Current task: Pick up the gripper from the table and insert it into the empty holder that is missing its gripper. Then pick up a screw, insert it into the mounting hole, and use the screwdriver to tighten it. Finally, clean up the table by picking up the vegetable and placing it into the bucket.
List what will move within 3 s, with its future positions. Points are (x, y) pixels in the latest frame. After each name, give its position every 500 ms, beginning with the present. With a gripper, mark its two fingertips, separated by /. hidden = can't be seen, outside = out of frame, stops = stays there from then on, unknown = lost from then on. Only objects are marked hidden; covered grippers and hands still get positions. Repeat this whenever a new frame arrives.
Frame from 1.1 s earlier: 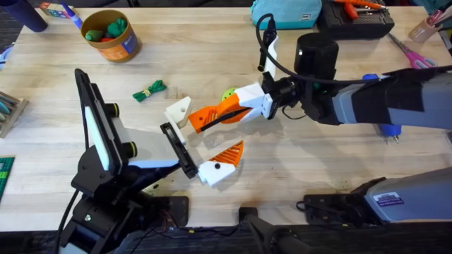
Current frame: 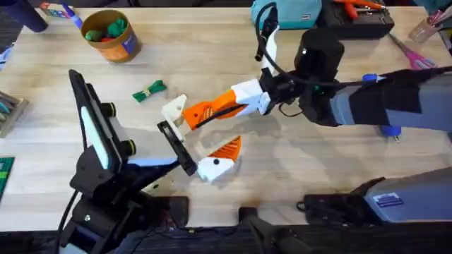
right gripper: (201, 114)/(205, 119) (194, 110)/(198, 116) (190, 111)/(194, 118) (188, 112)/(192, 118) stops

